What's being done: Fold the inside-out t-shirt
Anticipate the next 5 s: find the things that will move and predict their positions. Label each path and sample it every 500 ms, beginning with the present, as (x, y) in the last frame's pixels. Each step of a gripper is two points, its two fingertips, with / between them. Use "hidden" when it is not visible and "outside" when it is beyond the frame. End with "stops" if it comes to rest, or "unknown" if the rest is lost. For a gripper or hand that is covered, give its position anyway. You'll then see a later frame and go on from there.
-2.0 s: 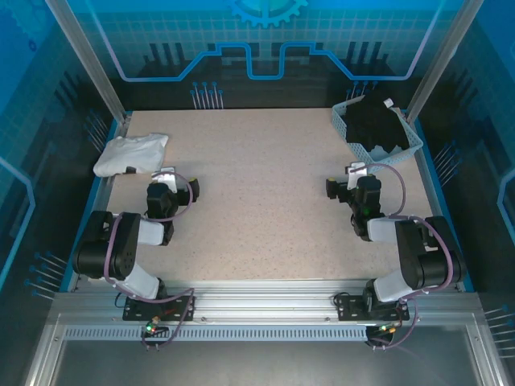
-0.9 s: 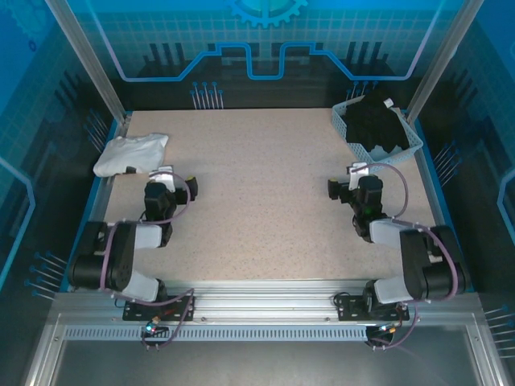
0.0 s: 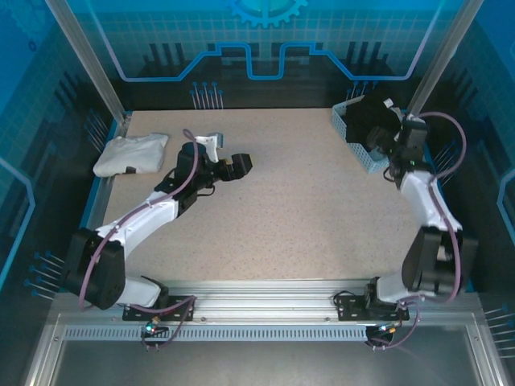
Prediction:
black t-shirt: (374, 122) (374, 122) (374, 123) (373, 125) (348, 130) (278, 193) (250, 218) stops
light blue plastic basket: (377, 132) (377, 132) (377, 132) (376, 132) (375, 134) (374, 135) (381, 136) (394, 136) (403, 136) stops
robot's left gripper: (228, 161)/(250, 159) (231, 170)/(253, 167) (230, 174)/(252, 172) (233, 175)/(255, 174) (226, 171)/(249, 169) (177, 174)/(204, 166) (192, 180)/(218, 174) (196, 180)/(221, 175) (197, 179)/(222, 174) (193, 187)/(218, 180) (194, 207)/(215, 199)
robot's right gripper: (377, 134)/(402, 147) (358, 123)/(377, 131) (361, 127)/(361, 127) (394, 88)/(394, 88) (349, 41)/(350, 41) (274, 112)/(296, 108) (346, 151)/(369, 146) (369, 153)/(375, 152) (377, 152)/(382, 151) (366, 146)/(386, 145) (288, 198)/(305, 194)

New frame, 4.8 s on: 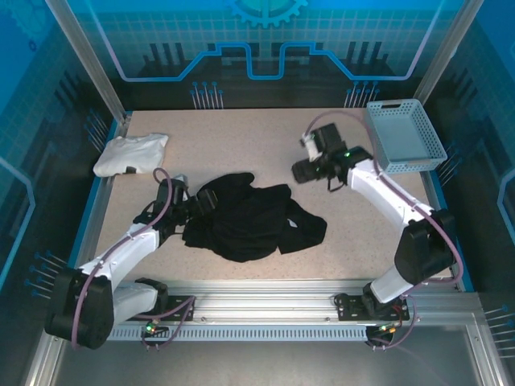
black t-shirt: (250, 218) (250, 218) (253, 200) (266, 163) (266, 140) (263, 123) (257, 113) (238, 143) (256, 173) (258, 179) (257, 179)
robot's left gripper: (188, 207)/(211, 198) (204, 203)/(217, 198) (208, 166)/(208, 166) (177, 113)/(177, 113) (165, 90)/(166, 90) (177, 45)/(177, 45) (136, 38)/(136, 39) outside (239, 91)/(261, 93) (264, 199)/(286, 207) (265, 256)/(273, 262)
robot's right gripper: (299, 172)/(319, 165) (275, 198)/(283, 199) (292, 153)/(293, 153) (345, 102)/(345, 101) (359, 89)/(359, 89) (336, 69)/(336, 68) (333, 75)/(333, 75) (304, 88)/(305, 88) (319, 140)/(327, 141) (324, 182)/(337, 183) (327, 183)/(341, 185)

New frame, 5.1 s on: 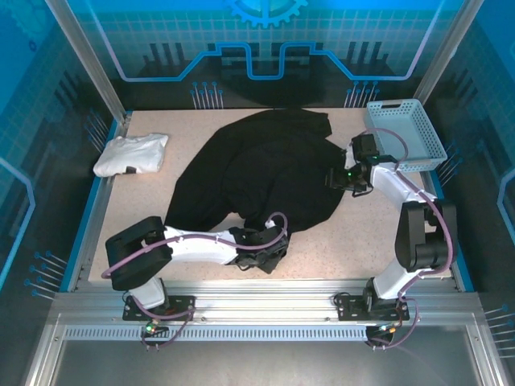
robot's left gripper: (265, 256)/(272, 260) (252, 241)/(252, 241) (220, 190)/(220, 190) (218, 185)/(218, 185) (222, 186)/(222, 186) (221, 186)/(221, 186) (221, 187)/(221, 187) (220, 200)/(221, 200) stops
robot's right gripper: (330, 182)/(344, 185) (328, 191)/(329, 191) (326, 154)/(326, 154) (317, 161)/(328, 162) (272, 188)/(285, 183) (298, 177)/(298, 177) (335, 218)/(339, 218) (304, 219)/(318, 214) (314, 226)/(330, 221) (324, 228)/(336, 226) (329, 236)/(334, 235)

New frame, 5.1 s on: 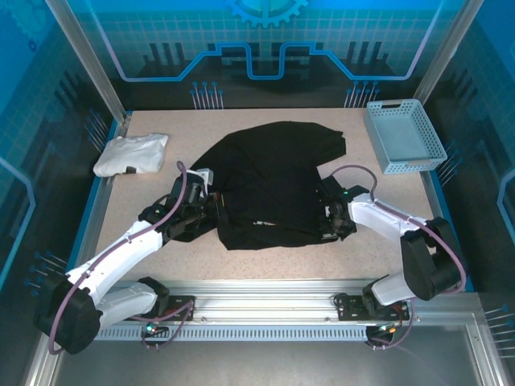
black t-shirt: (258, 187) (257, 186) (257, 186) (257, 183) (252, 183) (239, 194) (227, 210) (236, 207) (254, 198) (265, 191) (265, 191)
robot's left gripper: (219, 199)/(220, 199) (212, 195)/(213, 195) (203, 212)/(217, 210) (210, 227)/(219, 226) (181, 161)/(181, 161) (141, 123)/(142, 123) (187, 143)/(188, 143) (191, 150)/(192, 150) (211, 174)/(212, 174) stops
robot's right gripper: (331, 234)/(332, 234) (330, 203)/(330, 203) (325, 189)/(325, 189) (324, 188)/(325, 189) (364, 135)/(365, 135) (423, 125)/(424, 125) (260, 228)/(269, 221) (264, 227)/(272, 224) (307, 171)/(315, 172) (259, 256)/(270, 244) (255, 258)/(260, 252)

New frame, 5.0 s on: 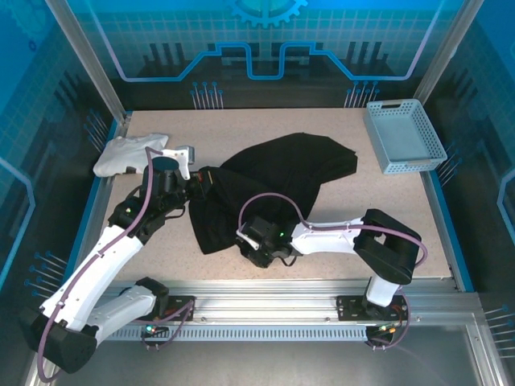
black t-shirt: (265, 191) (265, 183) (260, 168) (254, 90) (266, 106) (267, 158) (257, 66) (260, 137) (262, 167) stops
robot's left gripper: (208, 175)/(208, 175) (198, 174)/(198, 174) (184, 167)/(184, 167) (149, 37)/(150, 37) (109, 51)/(109, 51) (165, 42)/(166, 42) (145, 7)/(146, 7) (190, 174)/(191, 174) (204, 228)/(218, 227) (246, 212)/(266, 224) (269, 223)/(275, 228)
robot's right gripper: (255, 258)/(259, 252) (303, 192)/(303, 192) (331, 172)/(331, 172) (364, 39)/(365, 39) (420, 59)/(421, 59) (367, 46)/(368, 45) (368, 6)/(368, 6) (340, 148)/(341, 148) (327, 189)/(327, 189) stops

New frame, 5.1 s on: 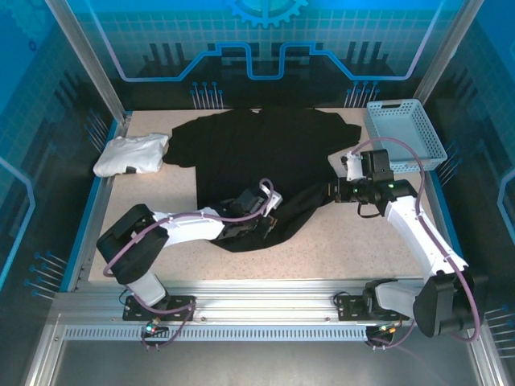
black t-shirt: (262, 167) (260, 167) (258, 167) (258, 167) (255, 175) (253, 177) (241, 178) (246, 175) (248, 175) (248, 176) (253, 179)
robot's left gripper: (272, 220)/(272, 220) (270, 190)/(270, 191) (266, 180)/(266, 180) (269, 180)/(269, 180) (277, 180)/(277, 180) (272, 172)/(273, 172) (261, 162)/(261, 162) (211, 123)/(211, 123) (164, 122)/(165, 122) (180, 140)/(180, 139) (183, 168)/(186, 166)
robot's right gripper: (331, 189)/(333, 189) (292, 210)/(307, 199) (260, 220)/(272, 207) (256, 193)/(275, 180) (258, 182)/(277, 172) (254, 179)/(275, 166) (254, 182)/(275, 168) (272, 188)/(273, 188) (274, 195)/(274, 195) (262, 176)/(262, 175) (271, 160)/(271, 160)

